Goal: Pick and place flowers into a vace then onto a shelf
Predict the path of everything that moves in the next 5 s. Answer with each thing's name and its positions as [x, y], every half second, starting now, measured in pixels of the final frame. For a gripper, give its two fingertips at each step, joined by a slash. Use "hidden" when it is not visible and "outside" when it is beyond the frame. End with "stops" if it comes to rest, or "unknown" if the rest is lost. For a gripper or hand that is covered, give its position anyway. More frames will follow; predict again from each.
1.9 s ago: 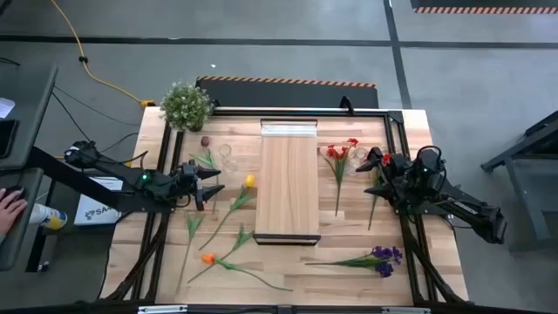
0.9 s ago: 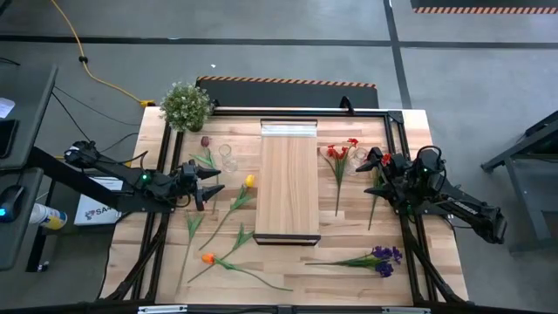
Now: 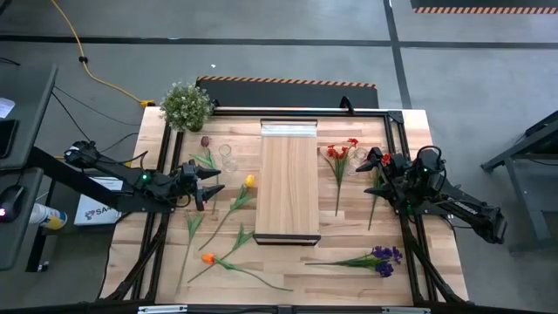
robot's left gripper: [220, 173]/[224, 187] [222, 178]/[220, 187] [201, 162]/[191, 179] [193, 157]/[182, 173] stops
robot's right gripper: [365, 190]/[356, 171] [368, 179]/[359, 162] [437, 163]/[421, 140] [454, 170]/[441, 143] [459, 157]/[447, 132] [472, 164]/[463, 133] [464, 151]/[450, 120] [434, 146]/[408, 125] [408, 148]/[386, 136] [407, 152]/[386, 139] [394, 130]/[376, 114]

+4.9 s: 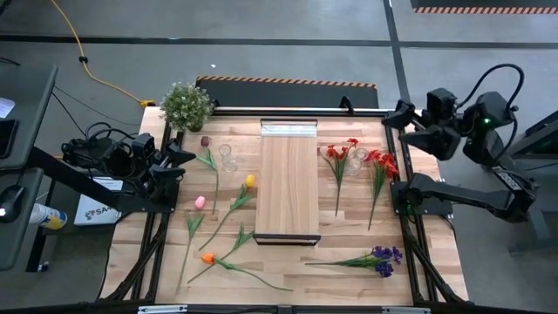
robot's left gripper: [196, 158]/[185, 172] [198, 159]/[187, 174] [199, 160]/[188, 175] [199, 161]/[190, 176] [202, 157]/[196, 171] [203, 157]/[199, 171] [203, 158]/[200, 172] [203, 154]/[201, 168] stops
robot's right gripper: [395, 135]/[377, 120] [384, 108]/[376, 91] [371, 120]/[379, 112] [375, 144]/[389, 142] [362, 181]/[379, 181] [346, 197]/[362, 198] [338, 196]/[353, 198] [339, 201]/[354, 201] [339, 199]/[354, 199] [336, 200]/[350, 199] [329, 208]/[344, 205]

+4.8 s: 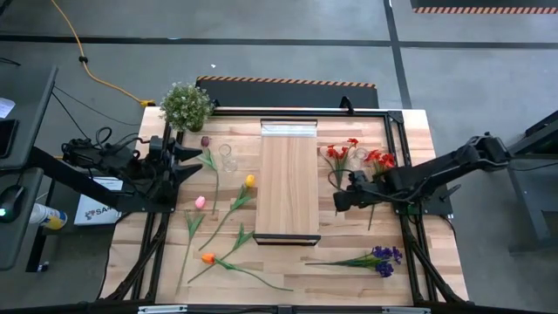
robot's right gripper: [334, 206]/[349, 203] [328, 208]/[343, 205] [326, 203]/[341, 200] [327, 199]/[344, 196] [331, 197]/[347, 195] [331, 195]/[347, 194] [331, 197]/[347, 196] [331, 198]/[347, 196] [336, 198]/[346, 197] [337, 199]/[340, 199] [337, 199]/[337, 199]

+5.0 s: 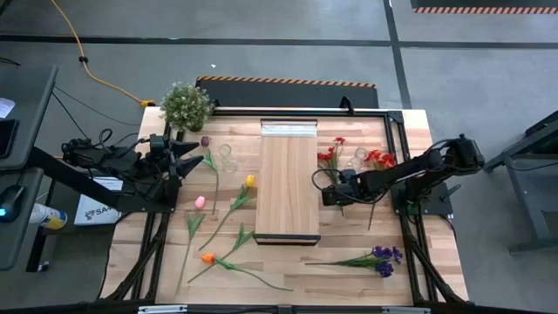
red flower sprig: [333, 168] [334, 165] [335, 159] [338, 150] [343, 136] [350, 120] [365, 107] [371, 105] [378, 103] [384, 103] [383, 107]
robot's right gripper: [337, 199]/[337, 199] [338, 195]/[338, 195] [338, 189]/[338, 189] [340, 182]/[340, 182] [341, 171]/[341, 171] [343, 156]/[343, 156] [356, 141]/[356, 141] [367, 131]/[367, 131] [368, 129]/[368, 129] [375, 132]/[375, 132] [372, 136]/[372, 136]

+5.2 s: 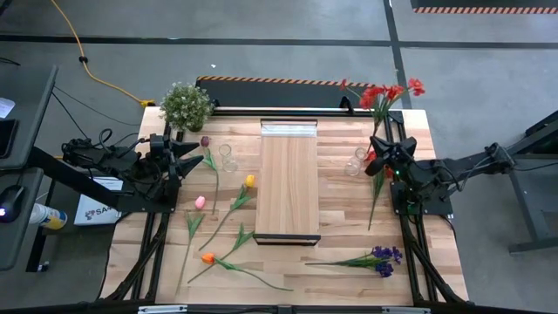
red flower sprig: [381, 109] [378, 110] [377, 111] [376, 111] [372, 116] [368, 116] [365, 117] [362, 119] [360, 120] [357, 133] [357, 143]
robot's right gripper: [370, 137]/[370, 137] [370, 139]/[370, 139] [370, 138]/[370, 138] [367, 140]/[367, 140] [364, 141]/[364, 141] [362, 141]/[362, 141] [360, 143]/[361, 143] [358, 146]/[358, 146] [357, 148]/[358, 148] [355, 150]/[358, 149] [353, 151]/[359, 148]

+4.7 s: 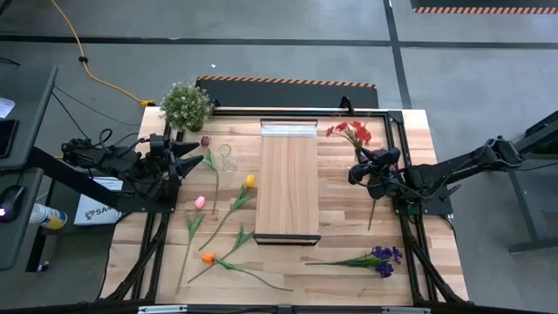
robot's right gripper: [354, 150]/[359, 148] [353, 153]/[359, 149] [353, 154]/[362, 149] [352, 162]/[359, 156] [352, 173]/[355, 168] [356, 198]/[358, 196] [369, 217]/[371, 216] [384, 202]/[386, 201] [404, 175]/[407, 175] [398, 171]/[401, 170] [380, 178]/[381, 176]

